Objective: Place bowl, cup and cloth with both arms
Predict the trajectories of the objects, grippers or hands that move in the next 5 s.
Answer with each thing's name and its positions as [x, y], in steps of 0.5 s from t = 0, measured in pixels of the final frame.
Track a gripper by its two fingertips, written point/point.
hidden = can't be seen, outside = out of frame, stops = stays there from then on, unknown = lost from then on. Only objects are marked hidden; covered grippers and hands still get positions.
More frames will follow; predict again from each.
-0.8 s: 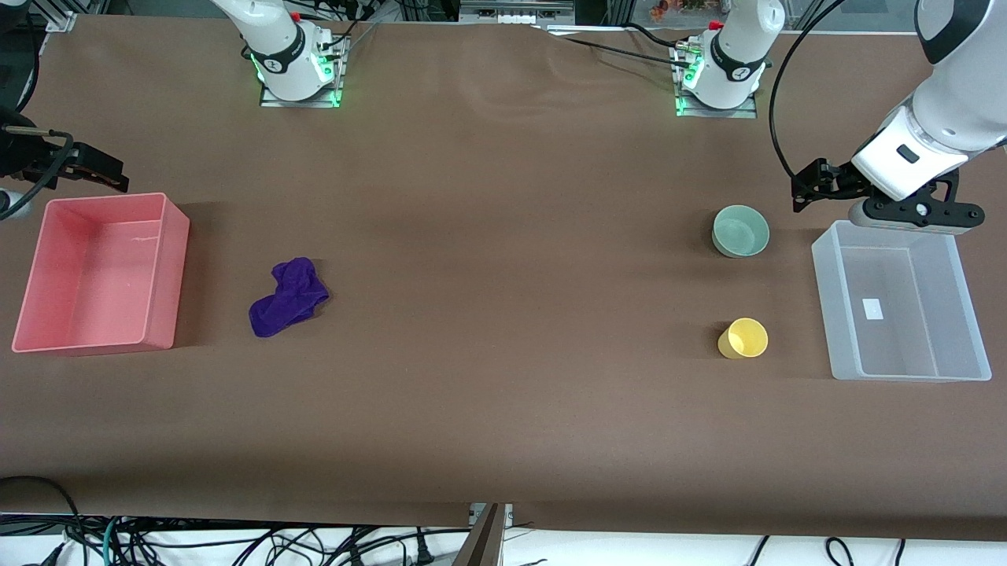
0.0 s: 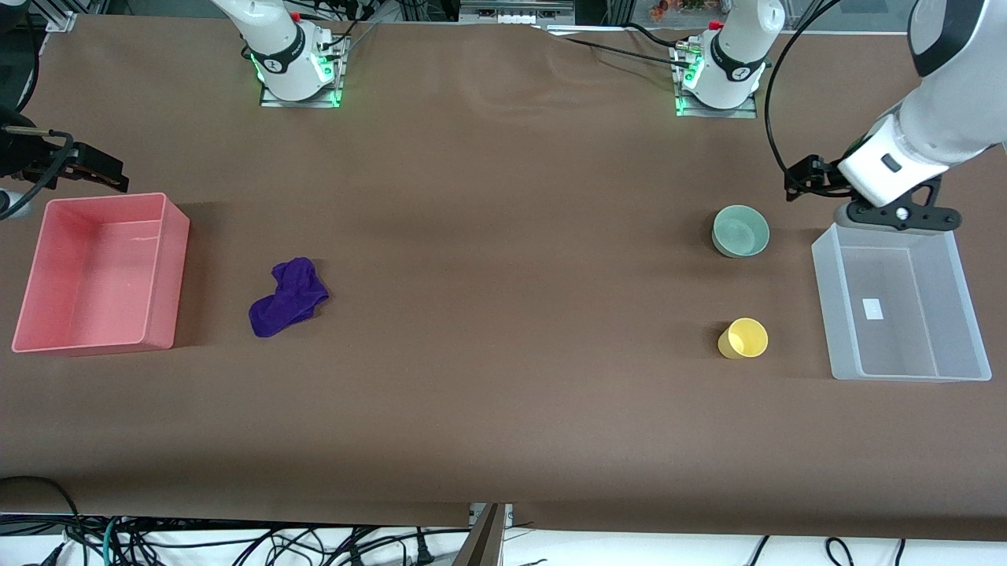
green bowl: [740, 231] [740, 231] [740, 231] [740, 231] [740, 231] [752, 235] [832, 236] [859, 256] [873, 281] [886, 305] hidden
purple cloth: [288, 299] [288, 299] [288, 299] [288, 299] [288, 299] [288, 299] [292, 296] [228, 280] [150, 261] [75, 243] [105, 258]
robot's left gripper: [791, 197]/[850, 202] [780, 186]/[827, 211] [754, 227]/[784, 262] [735, 236]/[759, 269] [739, 252]/[746, 264] [757, 262]/[758, 264] [849, 262]/[851, 264] [929, 300]/[931, 302] [900, 314]/[909, 324] [904, 302]/[937, 339] [813, 309]/[859, 335]
robot's right gripper: [58, 183]/[123, 186] [57, 183]/[122, 186] [92, 214]/[151, 215] [167, 263]/[218, 262] [221, 298]/[265, 298] [255, 309]/[295, 308] [285, 308]/[313, 308] [272, 303]/[279, 303] [98, 254]/[106, 252] [81, 259]/[88, 258] [122, 273]/[130, 271]

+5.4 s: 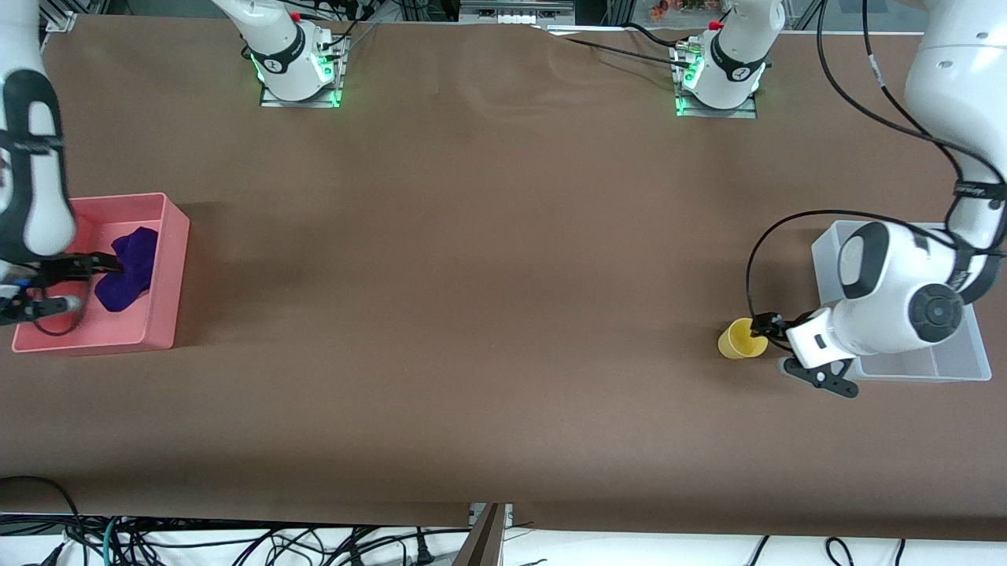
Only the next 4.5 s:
yellow cup: [743, 338] [743, 338] [800, 314] [872, 291] [890, 288] [880, 292] stops
robot's left gripper: [755, 331]/[795, 348] [751, 340]/[763, 344] [818, 320]/[820, 321] [929, 292]/[931, 293] [902, 292]/[906, 294] [909, 286]/[942, 306] [868, 256]/[920, 279] [818, 231]/[878, 246] [815, 241]/[874, 250] [800, 226]/[858, 231]
robot's right gripper: [89, 276]/[120, 269] [54, 263]/[105, 253] [111, 245]/[170, 232] [48, 214]/[118, 203] [68, 192]/[135, 186] [79, 189]/[144, 185] stops

